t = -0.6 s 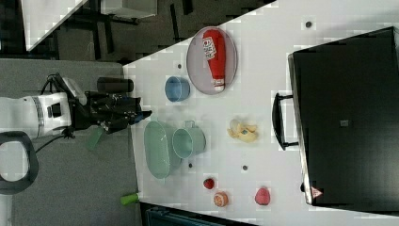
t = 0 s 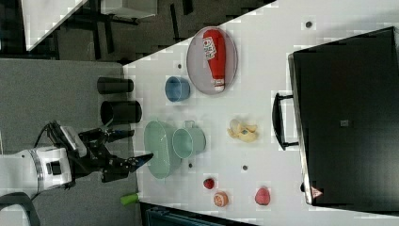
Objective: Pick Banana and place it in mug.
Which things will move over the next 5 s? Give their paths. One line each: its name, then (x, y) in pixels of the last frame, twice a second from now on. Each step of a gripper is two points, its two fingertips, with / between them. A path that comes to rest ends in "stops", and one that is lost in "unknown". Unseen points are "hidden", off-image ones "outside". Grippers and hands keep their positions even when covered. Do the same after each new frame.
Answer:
peeled toy banana: (243, 131) (243, 131) (243, 131) (243, 132) (244, 132) (242, 133) (203, 133) (168, 137) (145, 150) (143, 151) (158, 149)
robot gripper: (153, 155)/(134, 132) (191, 138)/(172, 130) (227, 123)/(208, 128) (233, 126)/(217, 128) (240, 129)/(226, 129) (245, 132)/(233, 129) (205, 129)/(189, 130) (170, 131)/(153, 134) (148, 145)/(136, 147) (145, 147)/(134, 149) (156, 144)/(144, 142)

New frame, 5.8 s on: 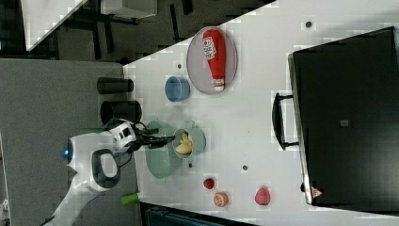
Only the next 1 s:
robot gripper: (175, 138)/(159, 130) (165, 149)/(149, 131) (156, 160)/(138, 132)

